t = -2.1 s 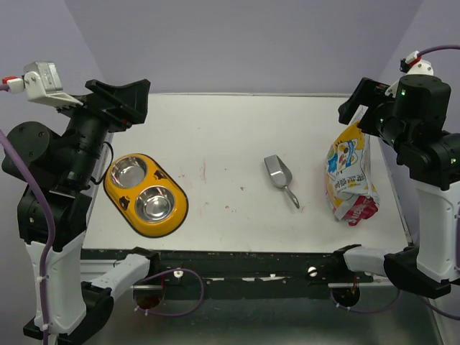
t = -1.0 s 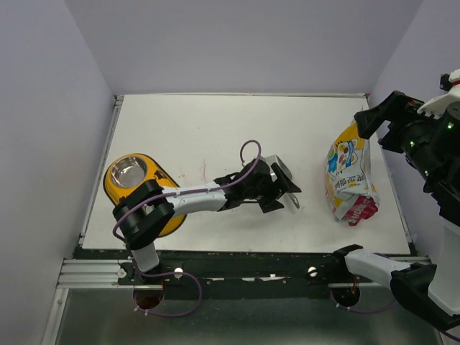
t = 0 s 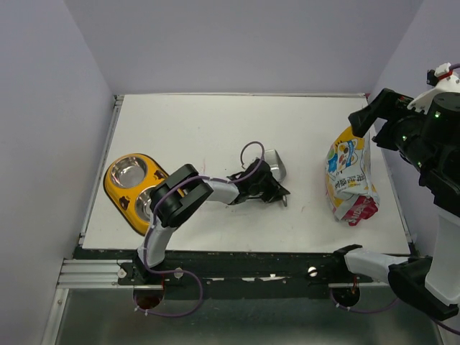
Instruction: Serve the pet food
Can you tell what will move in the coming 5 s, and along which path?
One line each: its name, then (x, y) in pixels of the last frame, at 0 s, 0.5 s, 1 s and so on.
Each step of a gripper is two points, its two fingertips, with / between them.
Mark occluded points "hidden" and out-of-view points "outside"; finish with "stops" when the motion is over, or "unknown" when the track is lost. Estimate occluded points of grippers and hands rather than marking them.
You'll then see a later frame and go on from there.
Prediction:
metal scoop: (275, 172) (236, 157) (211, 149) stops
colorful pet food bag: (351, 175) (351, 175) (351, 175) (353, 175) (353, 175) (344, 176) (331, 179) (294, 173) (279, 170) stops
robot's left gripper: (285, 195)/(288, 193) (239, 182)/(242, 180) (213, 173)/(215, 171) (210, 177)/(218, 172) (205, 176)/(218, 166) (207, 172)/(224, 164) (203, 182)/(222, 176) (214, 185)/(229, 176) (251, 161)/(261, 147) (254, 146)/(264, 125) (261, 136)/(261, 136)
robot's right gripper: (352, 114)/(383, 123) (336, 122)/(366, 130) (333, 122)/(363, 131) (339, 131)/(367, 141) (356, 126)/(384, 136) (358, 147)/(374, 151) (331, 151)/(331, 151) (268, 156)/(268, 156) (263, 158)/(263, 158) (264, 158)/(264, 158) (260, 156)/(271, 153)

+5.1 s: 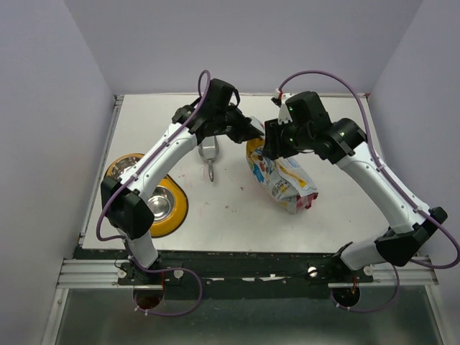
robot's left gripper: (262, 135)/(262, 135) (260, 137)/(260, 137) (260, 137)/(260, 137) (260, 138)/(260, 138) (260, 138)/(260, 138) (260, 138)/(260, 138) (256, 142)/(260, 138) (261, 163)/(270, 152) (274, 165)/(278, 158) stops
robot's right gripper: (262, 154)/(274, 150) (271, 155)/(282, 151) (269, 160)/(280, 156) (271, 163)/(276, 161) (270, 168)/(285, 164) (274, 182)/(295, 173) (291, 172)/(291, 172) (287, 175)/(287, 175) stops

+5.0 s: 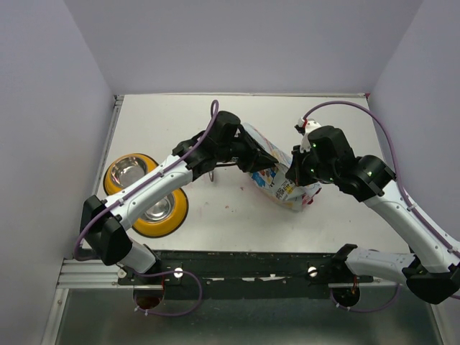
robot's right gripper: (286, 175)/(286, 175) (286, 175)/(286, 175) (285, 175)/(285, 175) (281, 160)/(287, 158) (281, 164)/(286, 162) (286, 163)/(286, 163) (291, 164)/(292, 163) (288, 167)/(292, 165) (291, 166)/(294, 164) (301, 169)/(307, 167) (291, 170)/(297, 166)

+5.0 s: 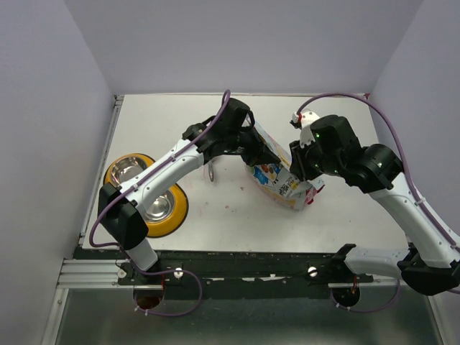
robot's left gripper: (279, 160)/(279, 160) (280, 160)/(280, 160) (280, 160)/(280, 160) (272, 165)/(282, 154) (269, 174)/(274, 168) (277, 176)/(282, 170) (280, 176)/(284, 171) (282, 174)/(285, 170) (276, 179)/(283, 169) (276, 178)/(280, 172) (278, 180)/(283, 174)
robot's right gripper: (291, 169)/(297, 165) (293, 172)/(299, 169) (296, 170)/(298, 169) (293, 174)/(293, 174) (288, 178)/(288, 178) stops

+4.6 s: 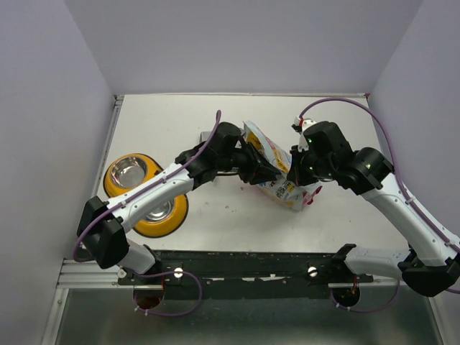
robot's left gripper: (277, 178)/(280, 173) (279, 180)/(284, 173) (279, 179)/(284, 172) (278, 179)/(284, 172) (281, 177)/(284, 173) (283, 176)/(285, 173) (285, 173)/(285, 173) (284, 173)/(284, 173) (285, 172)/(285, 172) (266, 176)/(279, 160) (268, 169)/(274, 161)
robot's right gripper: (287, 177)/(287, 177) (287, 177)/(287, 177) (287, 177)/(287, 177) (287, 177)/(287, 177) (286, 178)/(286, 178) (286, 178)/(286, 178) (284, 176)/(286, 175) (282, 172)/(286, 171) (286, 174)/(288, 174) (290, 171)/(290, 171) (290, 167)/(290, 167)

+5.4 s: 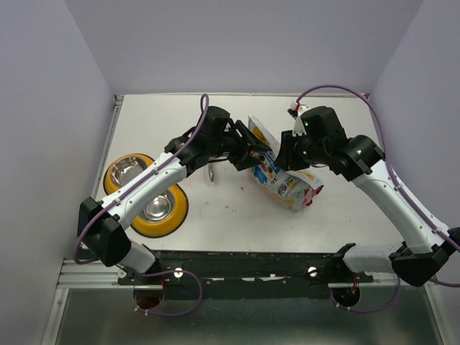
robot's left gripper: (261, 161)/(270, 149) (266, 147)/(270, 143) (263, 153)/(268, 146) (264, 149)/(267, 147) (266, 148)/(266, 148) (268, 145)/(268, 145) (269, 145)/(269, 145) (270, 146)/(270, 146) (269, 145)/(269, 145) (270, 144)/(270, 144) (268, 149)/(275, 141)
robot's right gripper: (275, 163)/(282, 162) (274, 158)/(283, 156) (273, 156)/(282, 154) (272, 157)/(281, 156) (271, 158)/(280, 156) (273, 145)/(281, 143) (272, 152)/(279, 150) (271, 153)/(278, 151) (271, 152)/(278, 150) (280, 149)/(280, 149) (279, 150)/(279, 150)

